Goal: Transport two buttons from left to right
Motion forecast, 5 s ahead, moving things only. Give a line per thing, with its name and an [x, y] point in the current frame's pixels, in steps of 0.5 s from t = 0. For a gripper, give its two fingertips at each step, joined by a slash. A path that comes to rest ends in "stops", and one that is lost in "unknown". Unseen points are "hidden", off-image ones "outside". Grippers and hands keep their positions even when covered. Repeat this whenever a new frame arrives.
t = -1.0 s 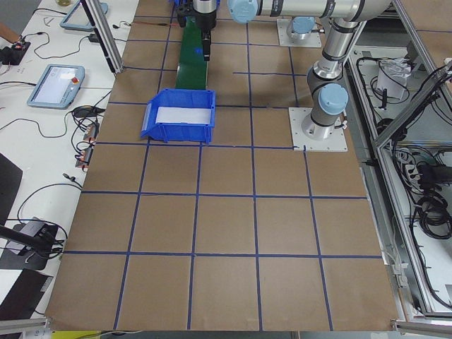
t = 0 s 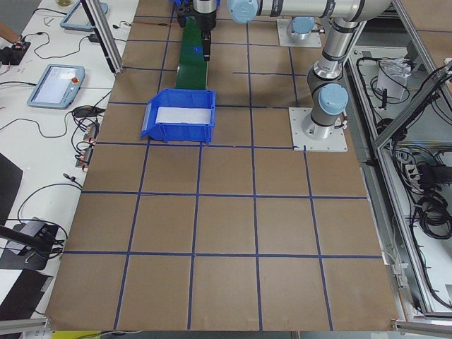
robot's right gripper: [196, 16]/[190, 16] [193, 1]/[186, 0] outside outside outside outside outside outside outside outside outside

